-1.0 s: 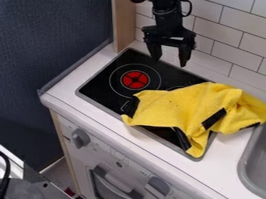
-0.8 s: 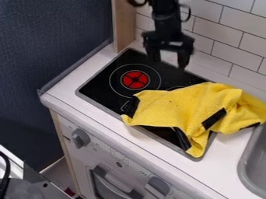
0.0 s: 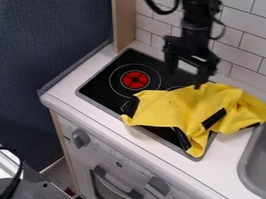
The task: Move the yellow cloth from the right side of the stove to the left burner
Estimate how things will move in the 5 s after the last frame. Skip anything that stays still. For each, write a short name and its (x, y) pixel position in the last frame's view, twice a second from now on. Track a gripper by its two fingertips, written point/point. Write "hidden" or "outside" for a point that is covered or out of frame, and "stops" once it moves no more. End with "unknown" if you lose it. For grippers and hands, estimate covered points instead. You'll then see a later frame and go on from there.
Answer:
yellow cloth: (195, 112) (195, 112) (195, 112) (196, 114) (195, 114) (194, 113) (192, 111) (185, 98) (157, 84) (132, 80) (127, 83)
black robot gripper: (171, 75)/(197, 89) (189, 96)/(218, 115) (198, 109)/(226, 131) (199, 119)/(225, 142) (193, 118)/(215, 138) (193, 114)/(207, 126) (199, 106)/(205, 112) (189, 82)/(196, 88) (150, 62)/(157, 66) (113, 61)/(119, 65) (96, 67)/(108, 72)

